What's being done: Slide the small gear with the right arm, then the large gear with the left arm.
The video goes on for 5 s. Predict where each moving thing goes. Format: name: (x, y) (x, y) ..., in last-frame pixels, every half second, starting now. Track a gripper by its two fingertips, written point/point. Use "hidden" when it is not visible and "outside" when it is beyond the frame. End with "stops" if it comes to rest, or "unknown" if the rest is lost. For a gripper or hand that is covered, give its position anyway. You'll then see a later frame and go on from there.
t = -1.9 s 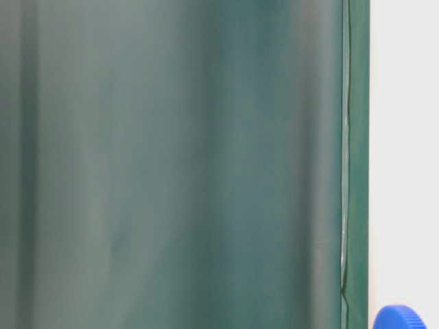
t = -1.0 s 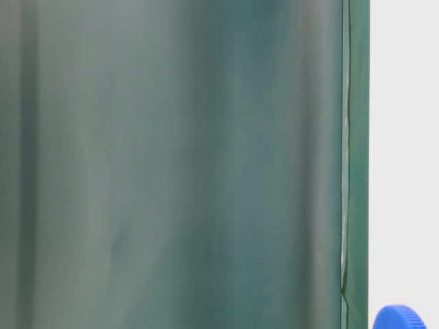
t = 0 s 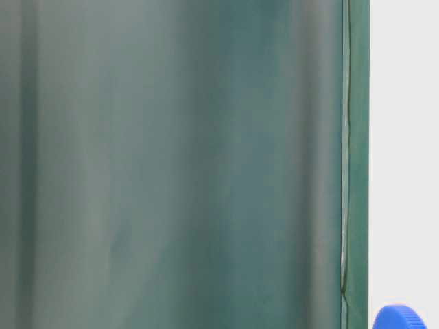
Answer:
small blue gear: hidden hidden hidden hidden hidden hidden (399, 12) (402, 72) (406, 186) (411, 255) (412, 263)
right gripper: outside outside outside outside outside outside outside (383, 108)/(381, 104) (385, 187)/(384, 183) (391, 256)/(389, 251) (392, 265)/(390, 260)

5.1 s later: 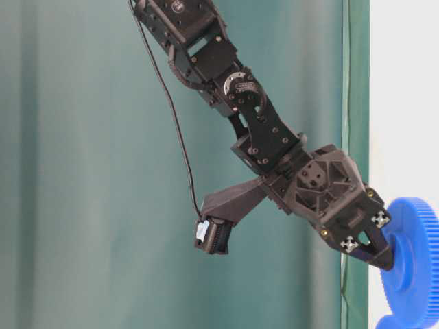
small blue gear: (412, 263) (412, 254) (407, 149) (406, 47) (401, 9) (398, 3) hidden hidden hidden hidden hidden
right gripper: (392, 265)/(390, 260) (393, 254)/(391, 250) (387, 150)/(385, 145) (387, 36)/(386, 32) outside outside outside outside outside outside outside

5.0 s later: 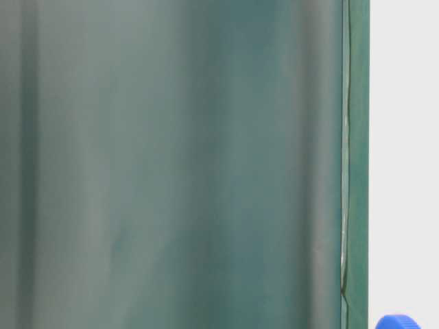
large blue gear: (398, 324) (398, 324) (398, 324) (398, 321) (398, 317) (401, 310) (405, 242) (406, 149) (408, 56) (408, 38) (408, 38)
left gripper: outside outside outside outside outside outside (383, 240)/(381, 236) (386, 136)/(384, 132) (388, 32)/(386, 28) (389, 11)/(386, 8) (389, 11)/(386, 8)

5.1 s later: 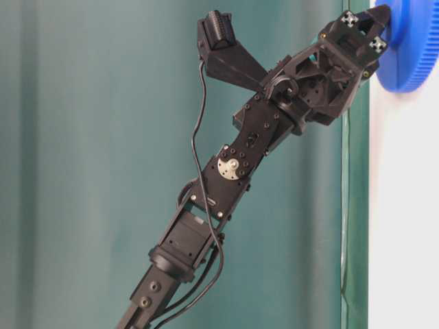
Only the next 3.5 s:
large blue gear: (408, 38) (412, 87) (408, 191) (405, 295) (406, 313) stops
left gripper: (389, 11)/(386, 8) (395, 87)/(392, 82) (391, 206)/(389, 202) (388, 324)/(385, 321) outside outside outside outside

